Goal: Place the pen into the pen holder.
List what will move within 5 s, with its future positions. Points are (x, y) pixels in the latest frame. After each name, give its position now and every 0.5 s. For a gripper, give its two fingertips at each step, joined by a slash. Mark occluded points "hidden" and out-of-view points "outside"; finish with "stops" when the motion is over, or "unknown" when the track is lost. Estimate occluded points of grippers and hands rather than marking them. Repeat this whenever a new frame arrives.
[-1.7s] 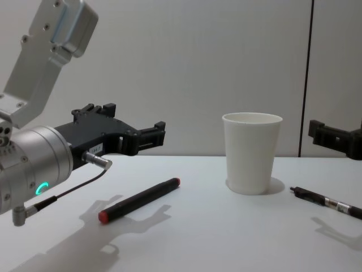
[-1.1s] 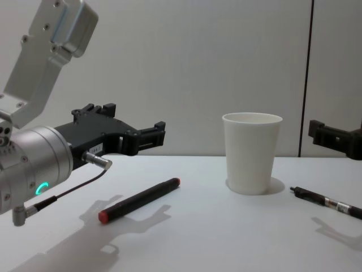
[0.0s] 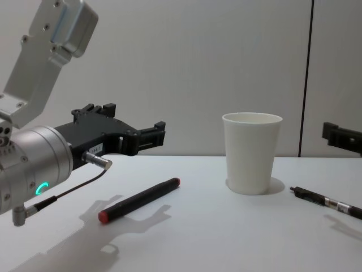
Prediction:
right gripper: (326, 130)/(361, 123) (325, 140)/(361, 130) (319, 154)/(359, 141) (311, 175)/(351, 159) (311, 192)/(349, 174) (311, 200)/(348, 184) (311, 206)/(348, 191) (311, 207)/(342, 195) (313, 206)/(339, 197) (315, 205)/(337, 197) (317, 204)/(333, 197)

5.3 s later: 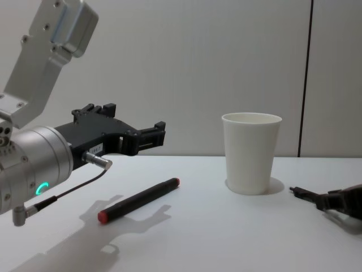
black ballpoint pen: (337, 206) (337, 206) (338, 193) (337, 156) (328, 112) (320, 67) (305, 40) (283, 44) (268, 56) (261, 65) (258, 70)
right gripper: (319, 203)/(331, 197) (322, 202)/(329, 198) (324, 188)/(330, 185) (324, 150)/(329, 147) (316, 103)/(321, 100) (308, 56)/(314, 54) (294, 27)/(299, 25) (273, 31)/(279, 30) (259, 45)/(264, 43) (252, 55)/(257, 53) (249, 60)/(256, 58)

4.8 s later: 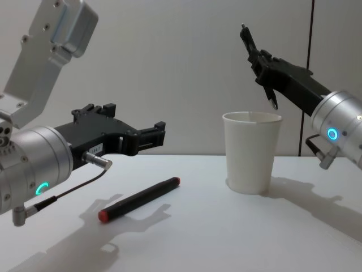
black ballpoint pen: (260, 67) (255, 74) (248, 97) (241, 140) stops
right gripper: (251, 57)/(257, 55) (245, 65)/(253, 62) (243, 69)/(257, 69) (234, 69)/(264, 71) (250, 62)/(286, 67) (266, 55)/(308, 63) (275, 68)/(319, 74) (290, 91)/(337, 93) (303, 112)/(352, 109) (312, 128)/(361, 122) (312, 128)/(361, 122)

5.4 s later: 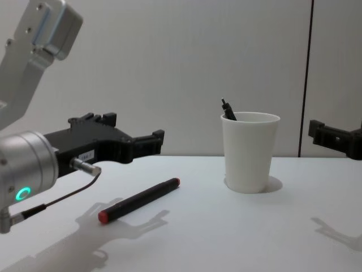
black marker with red ends: (139, 201) (139, 201) (139, 201) (139, 201) (139, 201) (139, 201) (139, 201) (139, 201) (139, 201) (143, 202) (146, 195)
left gripper: (113, 120)/(161, 137) (107, 142)/(152, 159) (102, 163)/(143, 178) (102, 176)/(141, 191) (104, 184)/(142, 198) (107, 192)/(144, 206) (110, 197)/(148, 211) (114, 199)/(150, 213) (120, 201)/(145, 212) (126, 203)/(139, 210) (128, 198)/(136, 203)

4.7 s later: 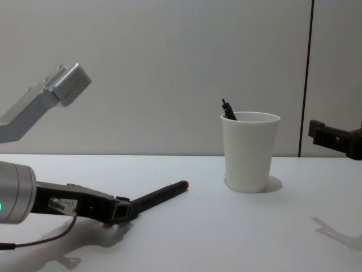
black marker with red ends: (145, 203) (146, 190) (151, 146) (162, 97) (191, 57) (230, 39) (269, 21) (284, 27) (281, 45) (278, 58) (276, 63)
left gripper: (128, 204)/(136, 209) (128, 193)/(136, 198) (130, 152)/(140, 157) (140, 107)/(150, 112) (168, 68)/(179, 74) (208, 49)/(219, 54) (248, 29)/(259, 35) (259, 38)/(271, 44) (252, 60)/(263, 67) (246, 75)/(256, 82) (243, 80)/(254, 86)
right gripper: (312, 128)/(361, 122) (312, 128)/(361, 122) (312, 128)/(361, 122) (312, 128)/(361, 122) (312, 128)/(361, 122) (312, 128)/(361, 122) (312, 128)/(361, 122) (312, 128)/(361, 122) (312, 128)/(361, 122) (313, 128)/(361, 122) (318, 121)/(361, 123)

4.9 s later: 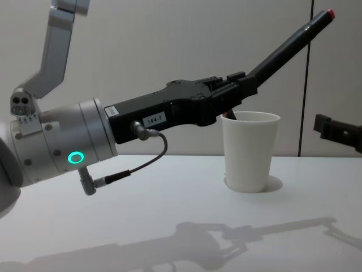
right gripper: (317, 123)/(361, 122) (322, 113)/(361, 123) (321, 94)/(355, 115) (319, 73)/(345, 106) (323, 40)/(338, 88) (330, 16)/(336, 72) (320, 11)/(331, 68) (307, 9)/(324, 66) (297, 9)/(320, 64) (295, 9)/(322, 62) (295, 11)/(322, 62)

